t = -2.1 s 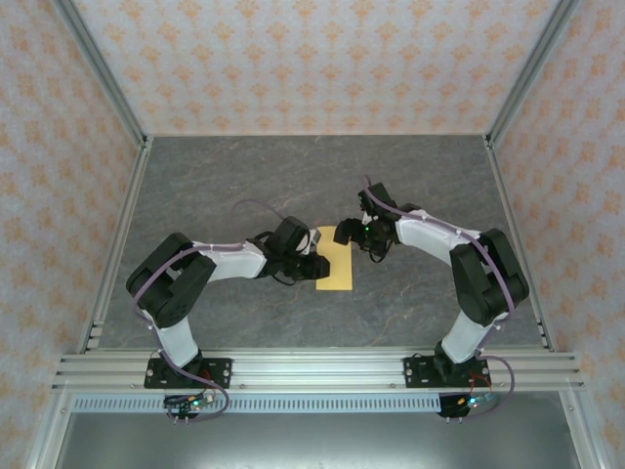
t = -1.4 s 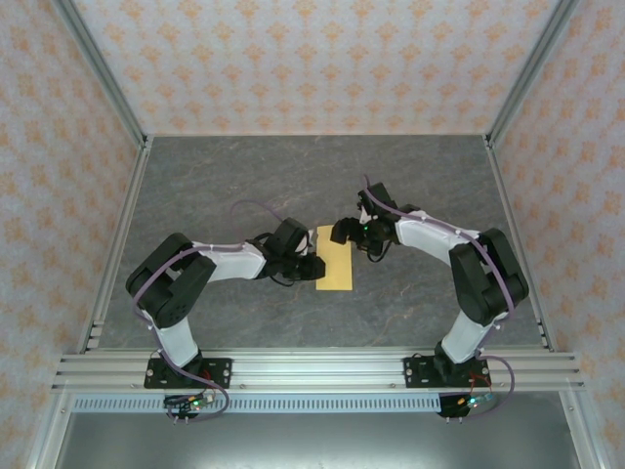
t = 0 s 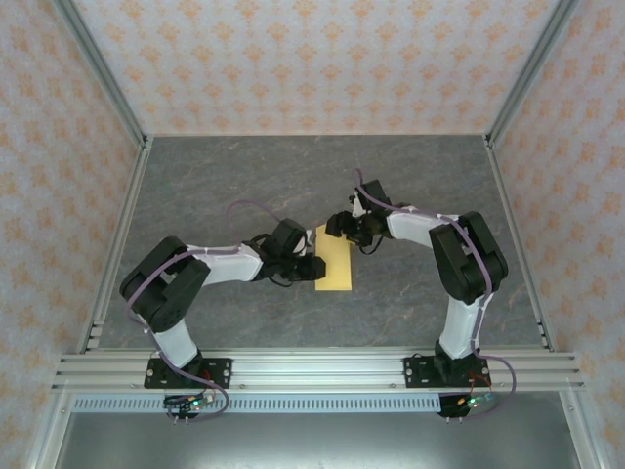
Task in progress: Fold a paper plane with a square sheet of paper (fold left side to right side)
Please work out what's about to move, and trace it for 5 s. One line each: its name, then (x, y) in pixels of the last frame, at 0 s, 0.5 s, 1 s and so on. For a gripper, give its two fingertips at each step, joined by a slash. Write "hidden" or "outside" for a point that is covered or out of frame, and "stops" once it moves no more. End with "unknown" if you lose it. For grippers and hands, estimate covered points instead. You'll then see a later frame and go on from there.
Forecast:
robot's left gripper: (316, 273)/(324, 272) (303, 254)/(319, 257) (318, 279)/(335, 293) (337, 277)/(355, 294) (337, 276)/(346, 285) (339, 282)/(339, 283) (336, 281)/(336, 281) (329, 273)/(329, 273) (325, 270)/(325, 270) (321, 271)/(321, 271) (319, 267)/(319, 267)
robot's right gripper: (328, 232)/(344, 238) (330, 238)/(343, 244) (329, 236)/(339, 243) (329, 238)/(338, 245) (328, 238)/(338, 246) (329, 241)/(339, 248) (331, 228)/(348, 240) (351, 228)/(362, 235) (349, 280)/(349, 280) stops

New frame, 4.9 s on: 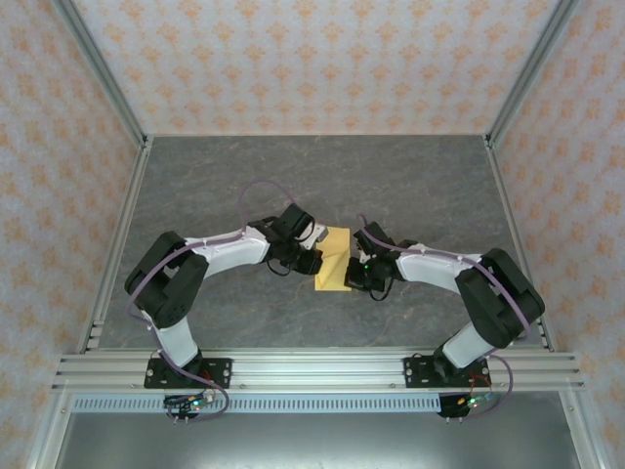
robot's left gripper: (318, 268)/(318, 268) (317, 267)/(317, 267) (317, 267)/(317, 267) (318, 264)/(318, 264) (318, 266)/(318, 266) (318, 266)/(318, 266) (318, 266)/(318, 266) (318, 266)/(318, 266) (317, 265)/(317, 265) (317, 264)/(317, 264) (311, 257)/(318, 259)
robot's right gripper: (349, 285)/(349, 285) (349, 285)/(349, 285) (349, 284)/(349, 285) (349, 284)/(349, 285) (349, 284)/(349, 285) (348, 277)/(349, 277) (337, 258)/(337, 258) (331, 258)/(331, 259) stops

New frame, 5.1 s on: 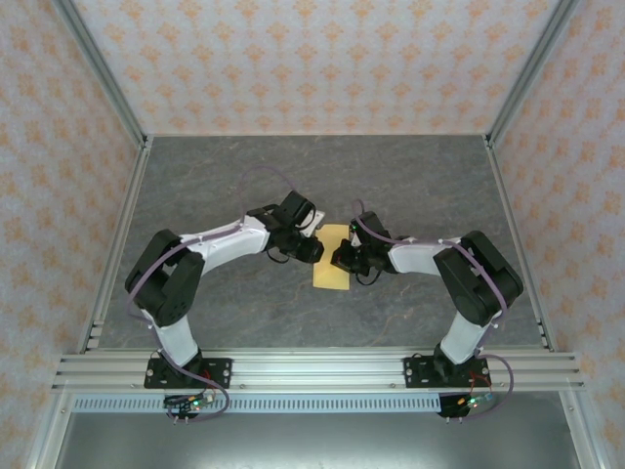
robot's left gripper: (311, 253)/(318, 256) (323, 272)/(328, 272) (323, 279)/(328, 279) stops
robot's right gripper: (333, 263)/(334, 263) (333, 263)/(334, 263) (333, 263)/(334, 263) (334, 263)/(334, 263) (331, 266)/(332, 266) (327, 270)/(327, 270) (330, 269)/(331, 269) (340, 261)/(341, 261) (351, 252)/(352, 252) (342, 248)/(342, 248) (338, 259)/(338, 259)

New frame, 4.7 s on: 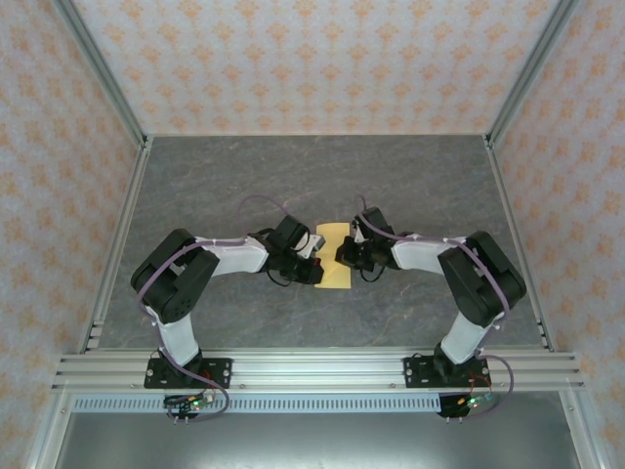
robot's left gripper: (322, 280)/(322, 280) (329, 273)/(329, 273) (329, 278)/(330, 278) (325, 284)/(325, 284) (318, 288)/(318, 288) (327, 273)/(328, 273) (326, 278)/(326, 278) (315, 289)/(315, 289) (303, 273)/(310, 273) (314, 260)/(324, 259) (321, 256)/(324, 256)
robot's right gripper: (337, 258)/(338, 259) (338, 259)/(338, 259) (338, 259)/(339, 259) (338, 259)/(339, 259) (339, 259)/(339, 259) (339, 259)/(339, 259) (339, 259)/(339, 259) (339, 260)/(340, 260) (344, 245)/(357, 251) (347, 254)/(361, 261) (346, 254)/(360, 261)

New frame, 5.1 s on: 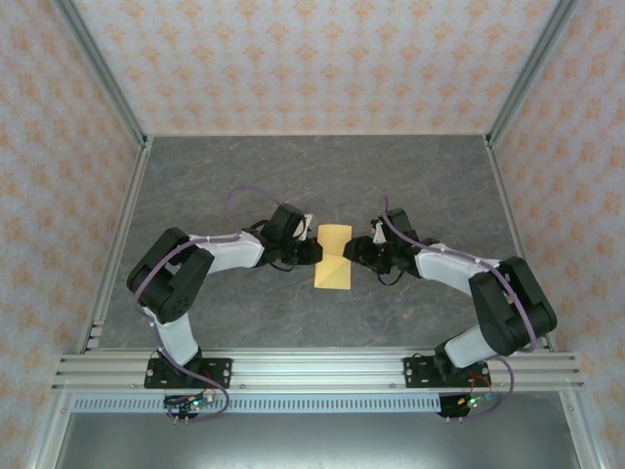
yellow folded paper: (334, 257) (334, 257) (337, 247) (338, 185) (317, 181) (317, 179) (311, 197) (309, 217) (305, 241) (319, 259) (323, 259)
robot's left gripper: (320, 256)/(321, 256) (318, 254)/(319, 254) (293, 244)/(309, 243) (280, 216)/(298, 208) (303, 199)/(309, 192) (310, 193)/(312, 190) (310, 203)/(310, 203) (301, 247)/(301, 247) (302, 258)/(302, 258) (321, 270)/(323, 273) (329, 266)/(343, 279)
robot's right gripper: (345, 254)/(359, 261) (336, 256)/(347, 262) (335, 253)/(335, 253) (346, 189)/(346, 189) (326, 185)/(326, 185) (324, 182)/(324, 183) (335, 191)/(341, 195) (424, 206)/(454, 219) (452, 213)/(487, 230) (452, 216)/(488, 232) (441, 217)/(481, 232)

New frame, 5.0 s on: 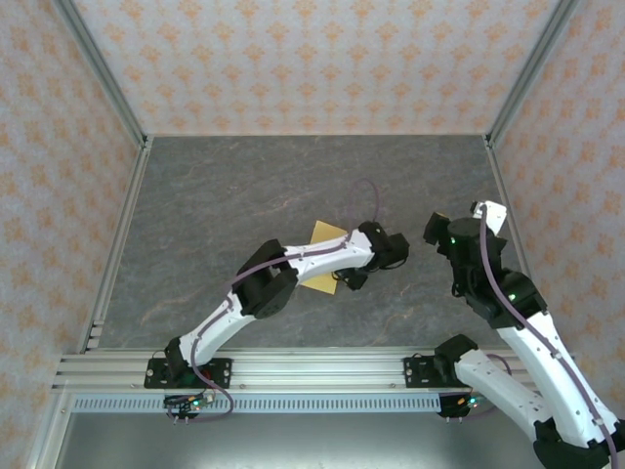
robot's left gripper: (328, 266)/(342, 279) (306, 242)/(328, 246) (294, 252)/(313, 248) (297, 255)/(315, 251) (302, 260)/(319, 255) (311, 258)/(314, 256) (314, 259)/(314, 259) (317, 261)/(317, 261) (317, 261)/(317, 261) (302, 259)/(314, 254) (319, 233)/(326, 232)
robot's right gripper: (442, 217)/(481, 232) (403, 225)/(440, 232) (339, 236)/(361, 246) (323, 221)/(341, 231) (325, 228)/(343, 237) (325, 229)/(345, 236) (327, 265)/(353, 255) (317, 307)/(337, 285) (315, 289)/(322, 281) (320, 283)/(321, 282) (321, 284)/(322, 284)

